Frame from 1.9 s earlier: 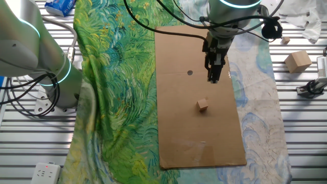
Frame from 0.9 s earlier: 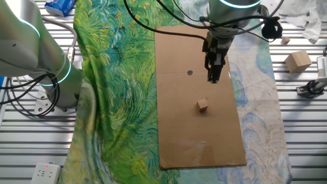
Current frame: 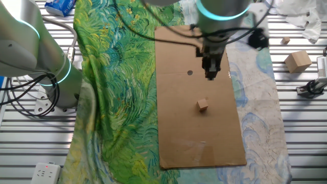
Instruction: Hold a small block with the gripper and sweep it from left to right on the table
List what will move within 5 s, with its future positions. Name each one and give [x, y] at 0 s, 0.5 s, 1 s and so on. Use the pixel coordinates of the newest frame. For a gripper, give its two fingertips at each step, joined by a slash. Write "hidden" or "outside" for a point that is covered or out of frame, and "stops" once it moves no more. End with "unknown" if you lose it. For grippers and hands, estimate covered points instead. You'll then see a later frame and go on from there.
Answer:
gripper: [207, 58]/[208, 76] [208, 66]/[209, 69] [208, 67]/[208, 67] [208, 68]/[208, 68] [208, 68]/[208, 68] [208, 67]/[208, 67] [208, 67]/[208, 67] [208, 67]/[208, 67] [208, 67]/[208, 67] [208, 71]/[208, 71] [207, 87]/[207, 87]

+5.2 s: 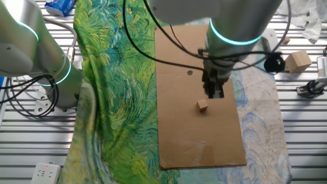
gripper: [208, 93]/[208, 93] [210, 93]/[210, 93] [210, 93]/[210, 93] [210, 93]/[210, 93] [210, 93]/[210, 93] [209, 93]/[209, 93] [209, 94]/[209, 94] [208, 98]/[208, 98] [207, 100]/[207, 100] stops

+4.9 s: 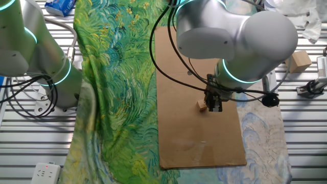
gripper: [206, 101]/[206, 101] [206, 102]/[206, 102] [206, 97]/[207, 106] stops

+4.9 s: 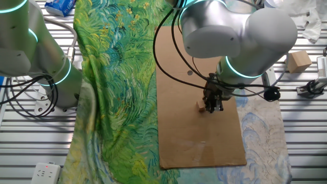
small wooden block: [201, 106] [201, 106] [202, 105] [204, 102] [207, 95] [211, 85] [212, 79] [213, 74] [213, 69] [215, 66] [216, 64]
gripper: [205, 100]/[206, 108] [205, 100]/[205, 107] [205, 100]/[206, 107] [207, 97]/[208, 104] [211, 90]/[212, 97] [215, 80]/[215, 87] [216, 74]/[216, 80] [217, 68]/[216, 74] [217, 64]/[217, 69] [219, 61]/[218, 67] [221, 59]/[220, 65]

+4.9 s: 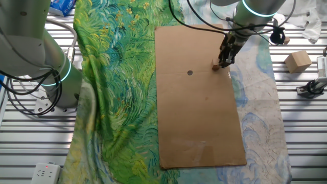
gripper: [220, 60]/[219, 66] [221, 59]/[220, 65] [221, 59]/[220, 65] [221, 59]/[220, 65] [221, 59]/[220, 67] [222, 52]/[221, 71] [222, 54]/[223, 73] [222, 63]/[223, 74] [223, 72]/[223, 73] stops

